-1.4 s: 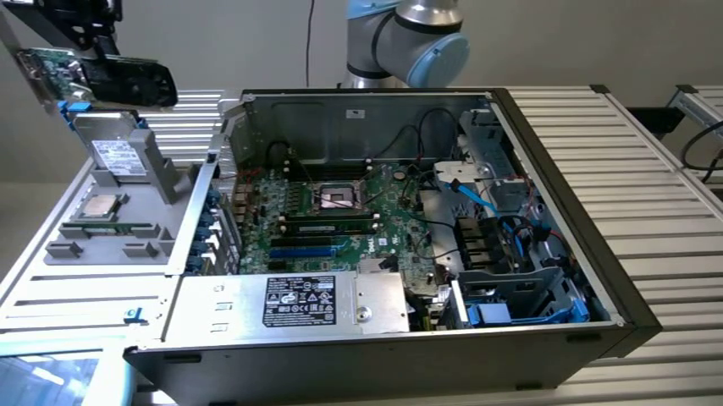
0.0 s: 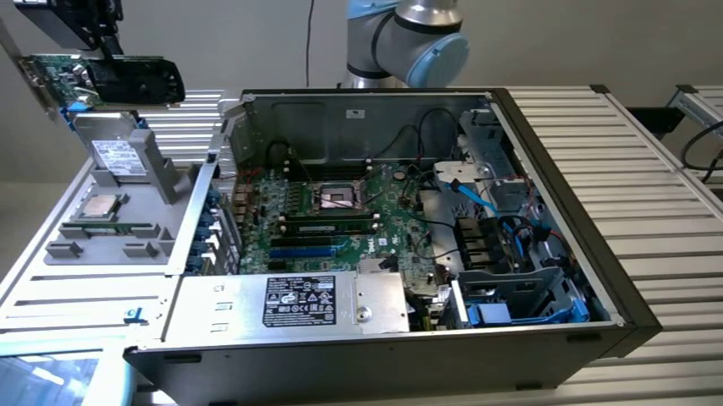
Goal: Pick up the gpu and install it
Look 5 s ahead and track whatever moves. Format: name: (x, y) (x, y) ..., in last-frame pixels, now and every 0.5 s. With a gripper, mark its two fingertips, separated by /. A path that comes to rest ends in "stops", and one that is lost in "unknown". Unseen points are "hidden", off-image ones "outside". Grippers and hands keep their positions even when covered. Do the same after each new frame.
green graphics card with black cooler: (104, 80) (105, 81) (106, 81) (113, 81) (134, 80) (154, 80) (175, 79) (197, 79) (220, 79) (241, 78) (261, 78)
gripper: (117, 70)/(111, 78) (117, 70)/(111, 78) (118, 71)/(111, 78) (126, 71)/(119, 79) (146, 71)/(140, 78) (166, 70)/(162, 78) (187, 69)/(183, 77) (207, 68)/(204, 76) (231, 67)/(229, 75) (251, 67)/(249, 75) (271, 66)/(270, 74)

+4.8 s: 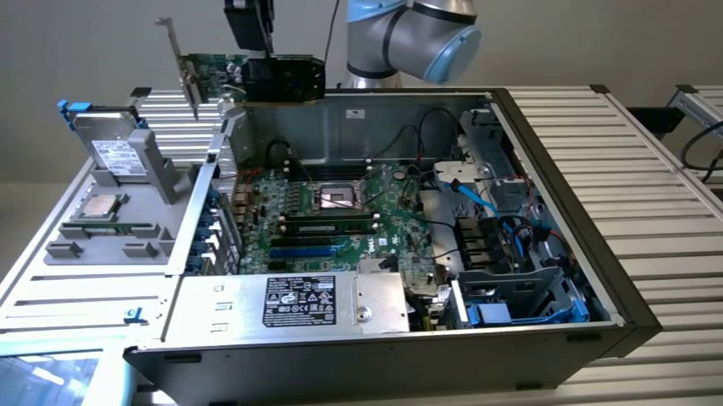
green graphics card with black cooler: (253, 78) (273, 78) (291, 78) (298, 85) (301, 95) (302, 107) (303, 119) (304, 132) (305, 142) (306, 151) (308, 158)
gripper: (263, 67)/(262, 74) (283, 66)/(282, 74) (302, 66)/(301, 74) (310, 71)/(309, 79) (311, 83)/(310, 91) (312, 93)/(312, 102) (313, 107)/(313, 117) (314, 121)/(314, 131) (316, 132)/(316, 142) (318, 141)/(317, 151) (318, 148)/(318, 159)

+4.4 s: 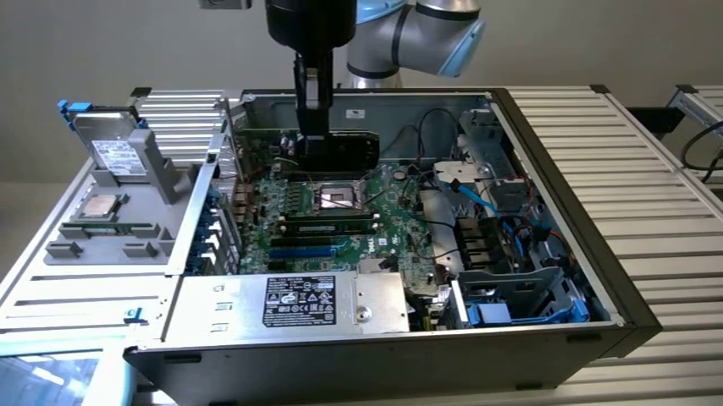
green graphics card with black cooler: (306, 150) (308, 156) (308, 162) (309, 168) (309, 175) (309, 181) (309, 186) (308, 188) (307, 191) (303, 198) (300, 205)
gripper: (317, 139)/(317, 150) (318, 146)/(318, 157) (319, 153)/(319, 163) (319, 159)/(319, 170) (320, 165)/(320, 176) (320, 172)/(320, 182) (318, 177)/(318, 188) (318, 178)/(318, 188) (318, 181)/(317, 192) (316, 188)/(315, 199) (311, 195)/(310, 206)

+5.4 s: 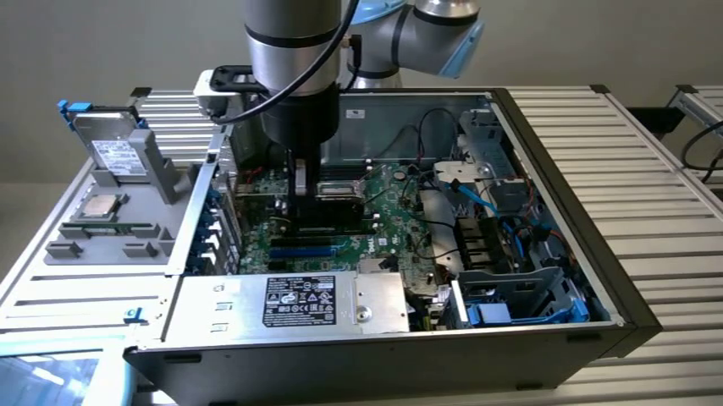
green graphics card with black cooler: (297, 211) (296, 214) (294, 218) (293, 222) (291, 226) stops
gripper: (308, 202)/(308, 213) (308, 204)/(308, 216) (307, 208)/(307, 219) (306, 213)/(305, 224) (305, 217)/(304, 228) (304, 219)/(303, 230) stops

